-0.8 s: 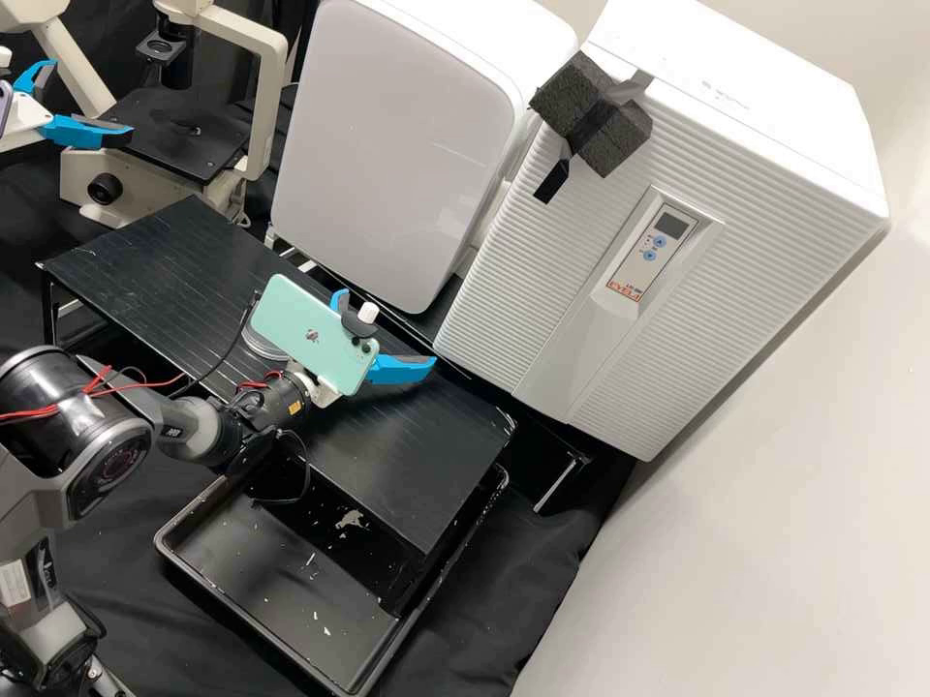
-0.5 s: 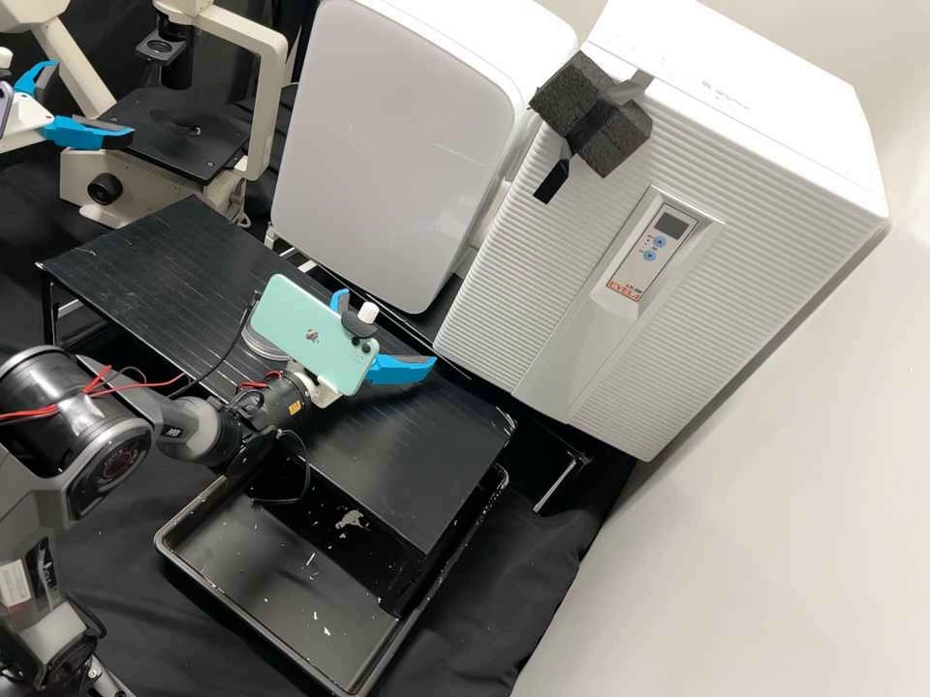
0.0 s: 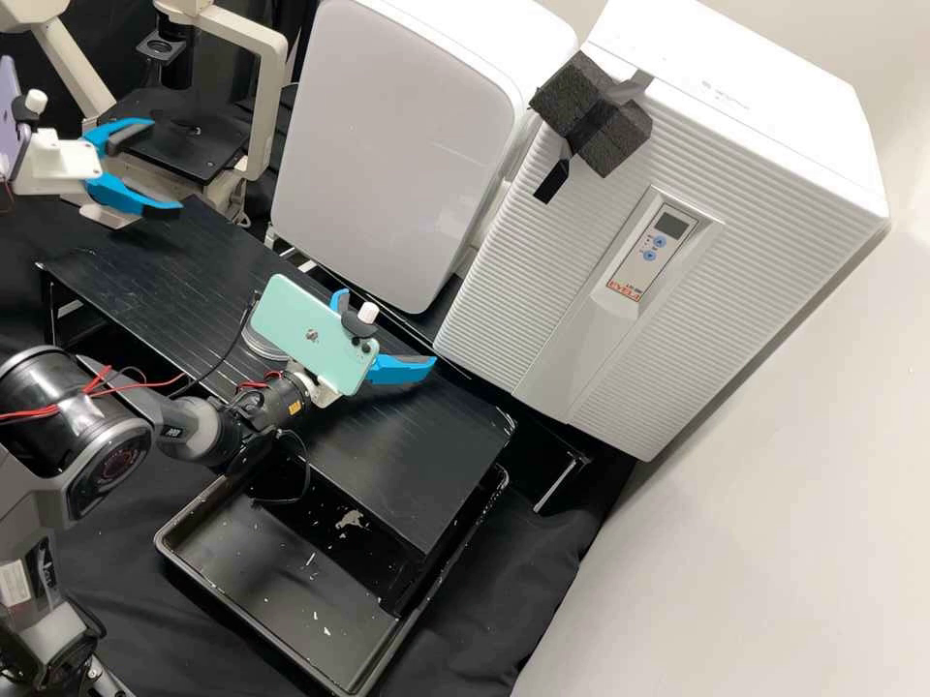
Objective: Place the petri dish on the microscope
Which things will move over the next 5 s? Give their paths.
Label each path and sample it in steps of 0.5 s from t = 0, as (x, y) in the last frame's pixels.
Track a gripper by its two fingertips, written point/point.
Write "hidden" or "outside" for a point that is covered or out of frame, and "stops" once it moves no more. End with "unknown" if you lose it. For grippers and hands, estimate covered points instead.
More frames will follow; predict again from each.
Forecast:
left gripper: (154, 122)/(183, 206) (213, 197)/(204, 283) (234, 232)/(206, 320) (221, 222)/(197, 312) (251, 241)/(222, 331) (279, 266)/(255, 352) (293, 281)/(270, 364) stops

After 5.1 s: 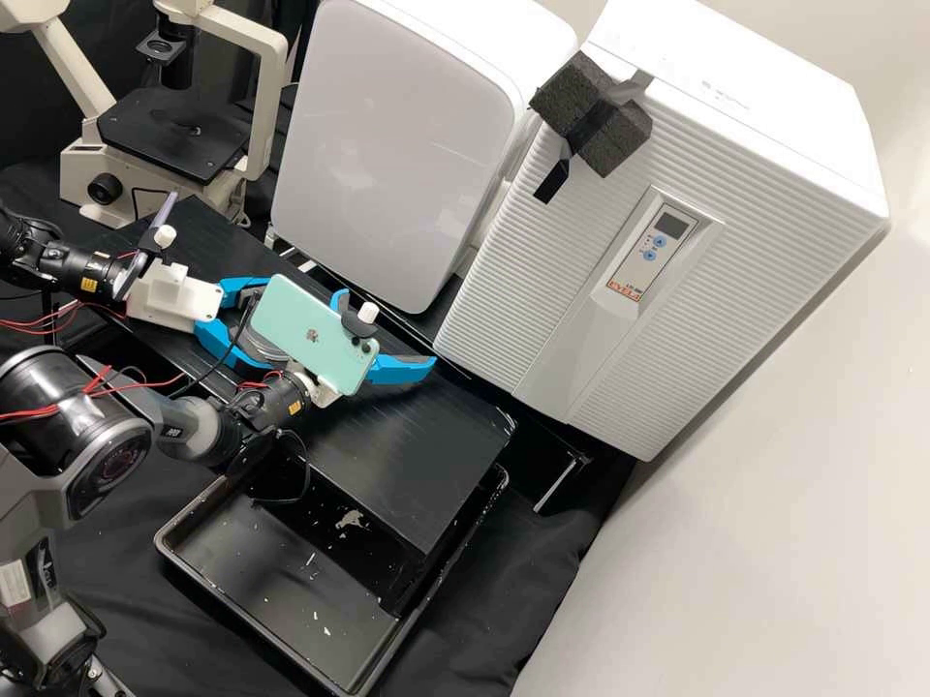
clear petri dish: (275, 331) (275, 331) (271, 327) (244, 292) (204, 216) (170, 150) (159, 126) (158, 110) (164, 114) stops
left gripper: (294, 286)/(273, 367) (288, 294)/(279, 365) (282, 293)/(278, 359) (254, 256)/(250, 317) (209, 179)/(217, 235) (167, 116)/(192, 165) (148, 94)/(186, 137) (144, 78)/(186, 123) (148, 84)/(193, 126) (153, 85)/(200, 131) (150, 84)/(203, 138)

